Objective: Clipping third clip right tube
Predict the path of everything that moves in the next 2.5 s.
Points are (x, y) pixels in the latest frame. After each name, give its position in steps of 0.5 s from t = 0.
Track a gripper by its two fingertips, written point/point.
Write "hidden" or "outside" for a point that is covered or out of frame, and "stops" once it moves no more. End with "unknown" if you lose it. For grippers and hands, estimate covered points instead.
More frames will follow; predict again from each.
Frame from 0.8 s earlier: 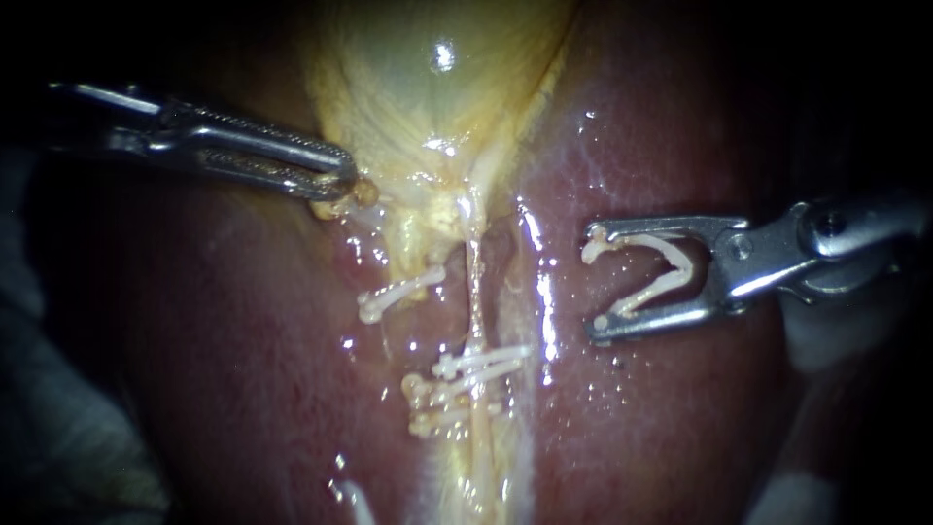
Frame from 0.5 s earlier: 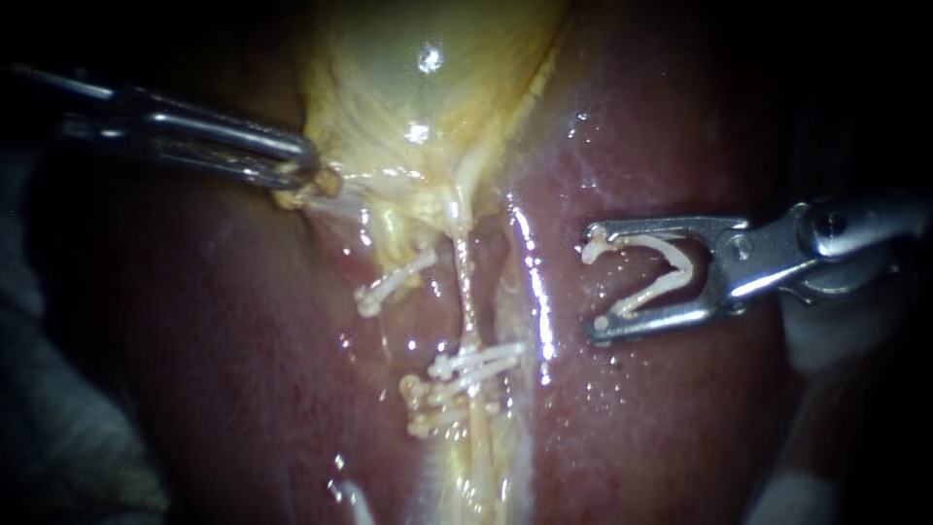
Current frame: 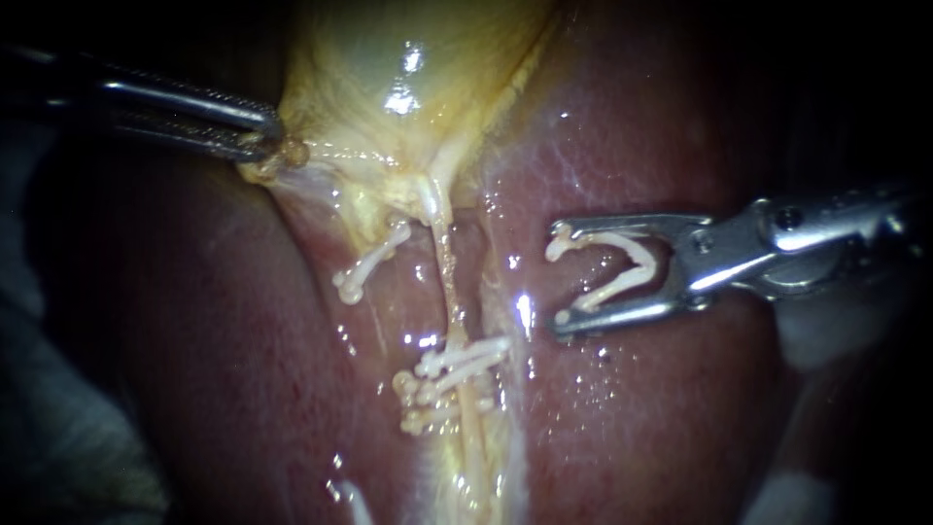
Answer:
white surgical clip: (604, 271) (511, 269) (463, 279) (437, 278) (432, 259) (432, 252)
right gripper: (553, 227)/(555, 328) (470, 232)/(461, 315) (415, 248)/(413, 322) (383, 256)/(385, 316) (376, 249)/(376, 284) (375, 246)/(376, 268)

